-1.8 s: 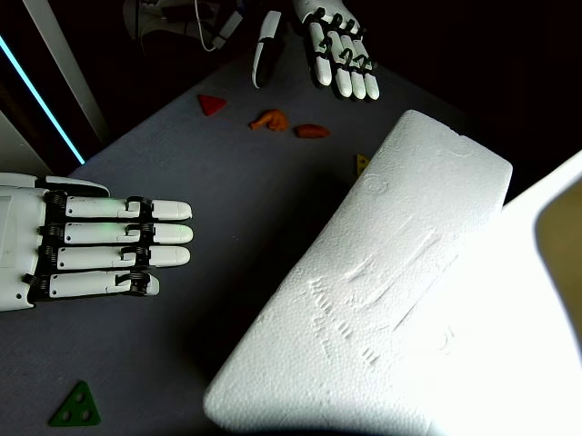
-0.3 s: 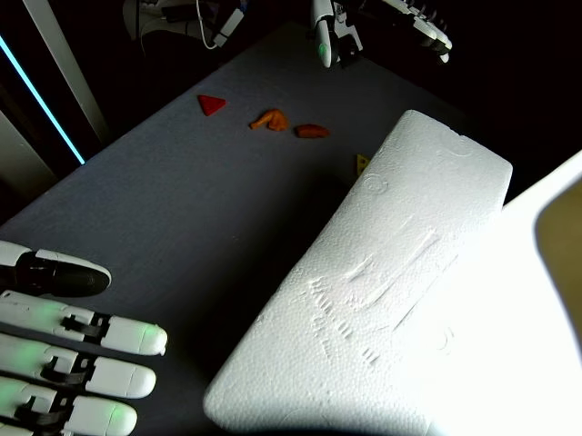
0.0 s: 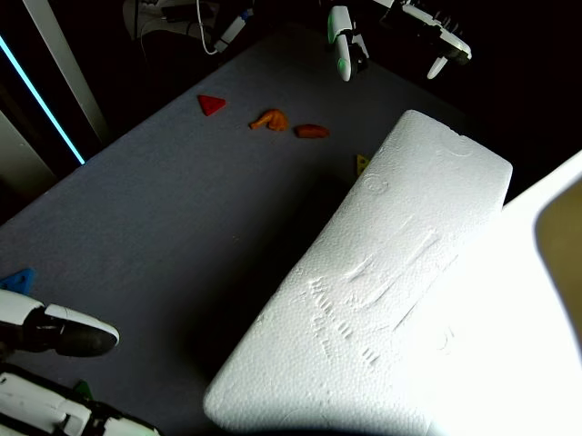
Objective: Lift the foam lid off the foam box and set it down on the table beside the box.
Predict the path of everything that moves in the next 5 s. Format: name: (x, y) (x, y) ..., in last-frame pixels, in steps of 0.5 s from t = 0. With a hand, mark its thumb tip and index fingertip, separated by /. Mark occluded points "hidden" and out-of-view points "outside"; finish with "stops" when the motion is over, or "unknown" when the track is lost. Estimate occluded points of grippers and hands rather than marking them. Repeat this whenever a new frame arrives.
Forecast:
white foam lid: (379, 292) (379, 292) (379, 292) (379, 292) (379, 292) (379, 292) (379, 292) (381, 291) (384, 287) (386, 283) (379, 259)
left robot hand: (118, 339)/(177, 434) (176, 368)/(218, 434) (194, 375)/(246, 434) (208, 372)/(257, 434) (222, 368)/(268, 434) (230, 364)/(277, 434) (234, 359)/(284, 434) (236, 354)/(290, 434) (236, 349)/(295, 434) (234, 345)/(301, 434) (216, 313)/(301, 421)
right robot hand: (346, 80)/(468, 58) (361, 97)/(480, 82) (366, 111)/(486, 106) (369, 121)/(487, 120) (371, 130)/(488, 134) (374, 136)/(488, 141) (376, 139)/(486, 146) (378, 136)/(488, 143) (380, 130)/(492, 135) (382, 123)/(496, 127) (383, 101)/(496, 98)

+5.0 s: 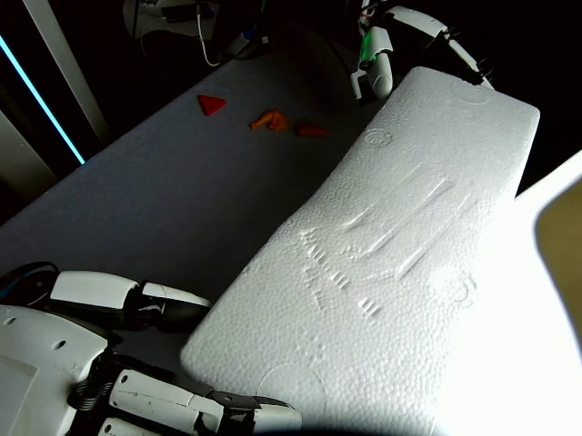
white foam lid: (378, 256) (359, 230) (327, 201) (302, 180) (285, 174) (261, 178) (236, 194) (236, 222) (245, 234) stops
left robot hand: (214, 309)/(301, 420) (193, 277)/(269, 378) (156, 240)/(220, 323) (124, 216)/(185, 277) (103, 215)/(163, 264) (82, 216)/(143, 258) (65, 221)/(125, 270) (61, 234)/(121, 290) (60, 231)/(118, 299) (74, 225)/(139, 282) (144, 210)/(224, 238)
right robot hand: (383, 98)/(496, 94) (374, 82)/(489, 69) (350, 55)/(464, 41) (331, 40)/(439, 27) (314, 35)/(416, 23) (294, 41)/(391, 38) (272, 55)/(360, 66) (259, 72)/(334, 98) (261, 70)/(349, 95) (272, 63)/(370, 77) (273, 83)/(364, 100)

